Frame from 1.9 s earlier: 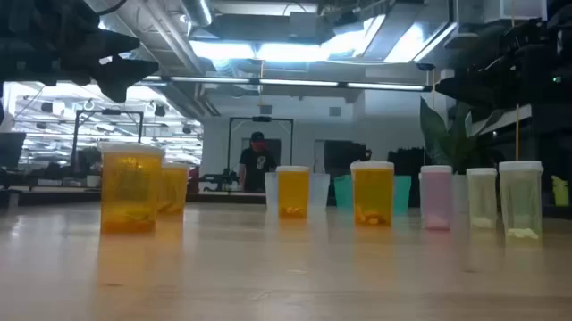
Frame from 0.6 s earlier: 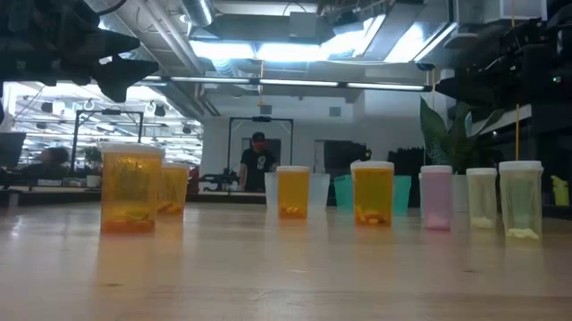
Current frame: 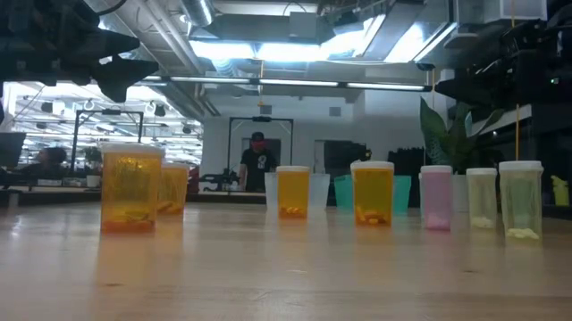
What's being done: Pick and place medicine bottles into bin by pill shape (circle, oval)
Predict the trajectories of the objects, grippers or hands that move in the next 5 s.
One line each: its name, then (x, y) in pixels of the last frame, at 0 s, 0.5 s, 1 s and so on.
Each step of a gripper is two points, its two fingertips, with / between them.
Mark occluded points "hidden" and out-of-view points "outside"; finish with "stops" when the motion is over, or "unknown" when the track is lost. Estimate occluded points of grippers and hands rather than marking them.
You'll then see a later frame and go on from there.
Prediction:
robot's right gripper: (439, 87)/(435, 90) (439, 83)/(435, 86) (437, 85)/(435, 89) (441, 74)/(440, 84) (539, 129)/(538, 139) (560, 138)/(554, 147) (564, 171)/(555, 175) (557, 183)/(549, 184) (556, 183)/(551, 184) (542, 184)/(538, 183) (536, 184)/(531, 182)

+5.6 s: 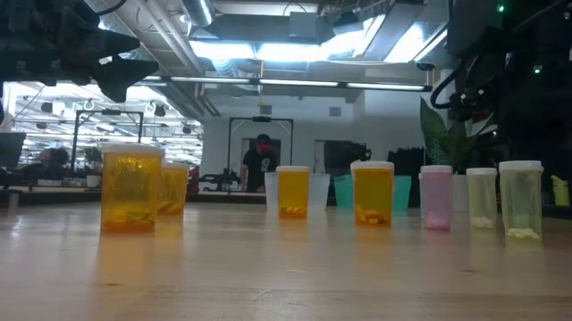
blue pill bottle: (518, 197) (473, 165) (376, 103) (366, 162) hidden hidden hidden hidden hidden hidden hidden
robot's right gripper: (526, 194)/(523, 192) (480, 164)/(479, 163) (376, 100)/(380, 100) (367, 160)/(371, 160) (356, 180)/(360, 179) (355, 176)/(361, 175) (391, 122)/(395, 125) (446, 109)/(445, 115) (490, 156)/(487, 158) (482, 155)/(476, 157) (474, 153)/(467, 157)

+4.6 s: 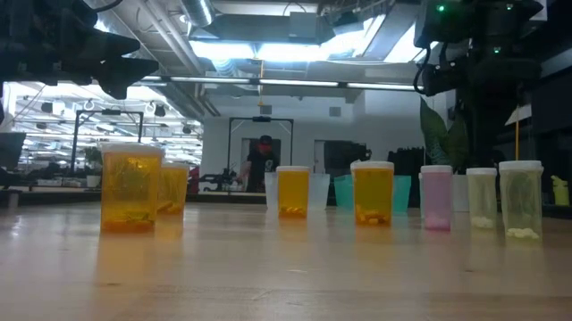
blue pill bottle: (432, 196) (432, 196) (432, 196) (432, 196) (432, 196) (432, 196) (432, 196) (429, 193) (425, 190) (421, 186) (372, 131)
robot's right gripper: (480, 154)/(475, 157) (473, 153)/(467, 157) (476, 156)/(469, 160) (489, 176)/(480, 176) (488, 176)/(478, 176) (488, 189)/(477, 188) (470, 200)/(457, 198) (441, 193)/(427, 194) (433, 191)/(422, 192) (421, 180)/(417, 182) (373, 119)/(373, 121)

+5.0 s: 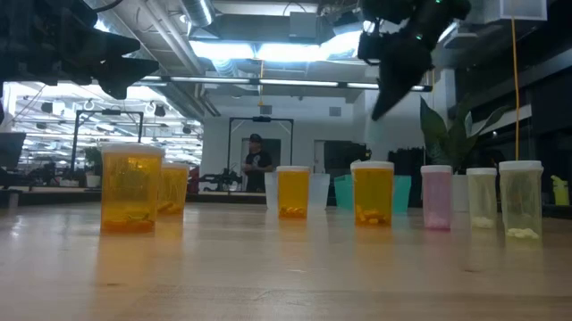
robot's right gripper: (373, 119)/(373, 121) (368, 142)/(371, 142) (378, 181)/(382, 180) (373, 182)/(376, 182) (373, 182)/(376, 182) (373, 182)/(376, 182) (372, 182)/(375, 182) (371, 182)/(376, 181) (376, 149)/(382, 152) (420, 129)/(423, 134) (496, 132)/(501, 137)

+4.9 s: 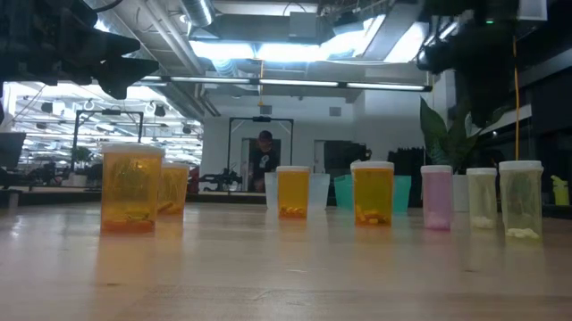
pale yellow pill bottle: (482, 198) (482, 198) (482, 198) (482, 198) (482, 198) (456, 174) (413, 134) (387, 111) hidden hidden hidden
robot's right gripper: (479, 122)/(484, 128) (538, 163)/(535, 174) (540, 167)/(514, 173) (525, 170)/(497, 172) (509, 191)/(476, 189) (495, 187)/(467, 186) (453, 144)/(444, 143) (369, 100)/(372, 99) (359, 162)/(362, 161) (352, 178)/(355, 176) (350, 179)/(358, 176)

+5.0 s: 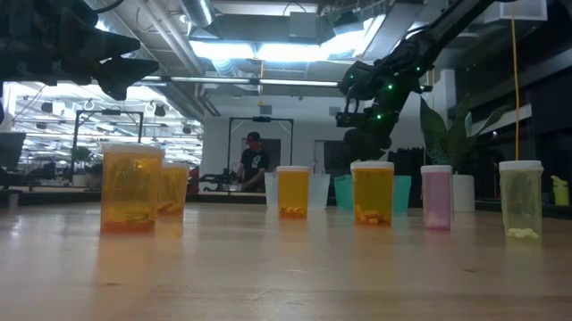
pale yellow pill bottle: (521, 200) (521, 200) (521, 200) (521, 200) (521, 200) (521, 200) (492, 174) (433, 130) (375, 116) (379, 158) hidden
robot's right gripper: (350, 179)/(358, 176) (352, 157)/(360, 157) (406, 137)/(407, 140) (564, 174)/(533, 182) (570, 161)/(507, 170) (555, 181)/(489, 185) (545, 180)/(511, 183) (425, 108)/(421, 106) (370, 106)/(375, 105) (371, 159)/(376, 159) (368, 182)/(372, 181)

